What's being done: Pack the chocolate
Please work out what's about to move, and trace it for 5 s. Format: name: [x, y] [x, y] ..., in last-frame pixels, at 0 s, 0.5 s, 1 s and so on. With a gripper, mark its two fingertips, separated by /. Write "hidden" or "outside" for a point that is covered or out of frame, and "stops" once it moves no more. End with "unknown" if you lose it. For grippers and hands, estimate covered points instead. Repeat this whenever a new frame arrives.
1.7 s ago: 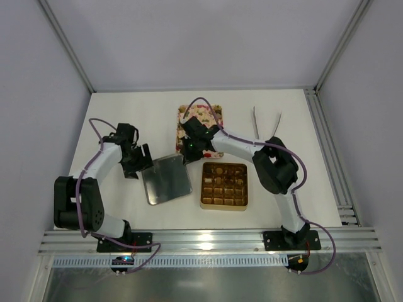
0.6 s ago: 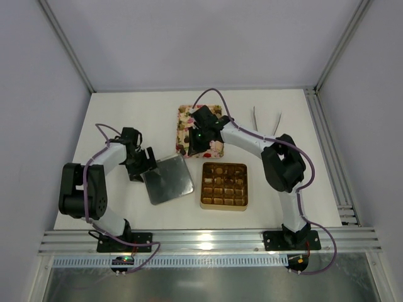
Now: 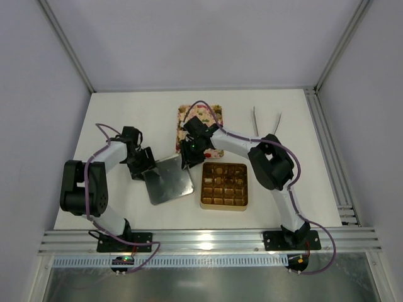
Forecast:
yellow bear-print tin lid with silver underside: [167, 179] [167, 180] [166, 174] [172, 153] [183, 138] [191, 138] [195, 140] [207, 137] [217, 139] [222, 152] [231, 165]
robot's left gripper: [146, 179]/[158, 173] [147, 179]/[157, 174] [145, 178]/[157, 172] [137, 150]/[154, 145] [174, 153]/[195, 168] [186, 149]/[199, 168] [193, 148]/[197, 154] [203, 147]/[203, 148] [221, 155]/[222, 156] [216, 152]/[217, 152] [225, 160]/[226, 160]
robot's right gripper: [183, 168]/[190, 167] [180, 169]/[185, 169] [179, 162]/[181, 162] [184, 147]/[185, 147] [202, 128]/[203, 129] [210, 128]/[211, 129] [212, 131]/[213, 132] [213, 124]/[225, 130] [259, 103]/[274, 113] [257, 130]/[272, 139] [254, 148]/[269, 156]

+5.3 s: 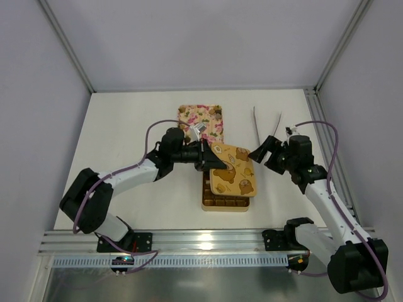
yellow bear-print tin lid with silver underside: [232, 170] [230, 178] [229, 181] [228, 182] [227, 183] [226, 184] [225, 185] [225, 186] [224, 186] [222, 185] [219, 185]
robot's left gripper: [226, 167]/[226, 166] [224, 175]/[225, 174] [223, 177]/[224, 176] [222, 178]/[222, 178] [220, 178]/[221, 177] [215, 179]/[218, 177] [206, 180]/[209, 177] [201, 177]/[206, 174] [197, 175]/[202, 172] [188, 179]/[196, 175] [190, 183]/[200, 179]
robot's right gripper: [250, 155]/[265, 163] [242, 165]/[256, 173] [240, 168]/[252, 178] [237, 170]/[247, 179] [236, 170]/[246, 180] [235, 171]/[244, 181] [234, 171]/[243, 181] [233, 174]/[243, 184] [231, 173]/[244, 182] [229, 177]/[244, 185] [226, 176]/[242, 183]

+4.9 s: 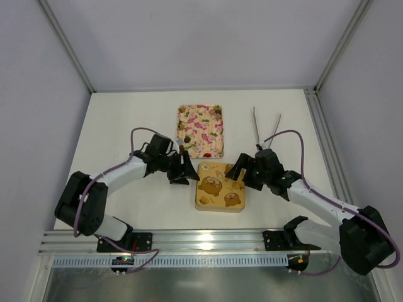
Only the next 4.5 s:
yellow bear-print tin lid with silver underside: [220, 186] [217, 185] [216, 185] [216, 186] [215, 187] [214, 186] stops
robot's left gripper: [189, 183]/[199, 179] [191, 186]/[202, 182] [193, 188]/[203, 184] [193, 190]/[202, 187] [193, 192]/[201, 188] [192, 192]/[200, 187] [190, 190]/[197, 186] [187, 183]/[196, 180] [176, 159]/[191, 157] [159, 144]/[176, 143]
robot's right gripper: [227, 175]/[243, 182] [222, 176]/[240, 181] [219, 177]/[238, 180] [217, 180]/[237, 181] [216, 180]/[236, 181] [217, 179]/[235, 181] [217, 180]/[233, 183] [218, 182]/[235, 184] [232, 146]/[252, 148] [256, 131]/[280, 134]

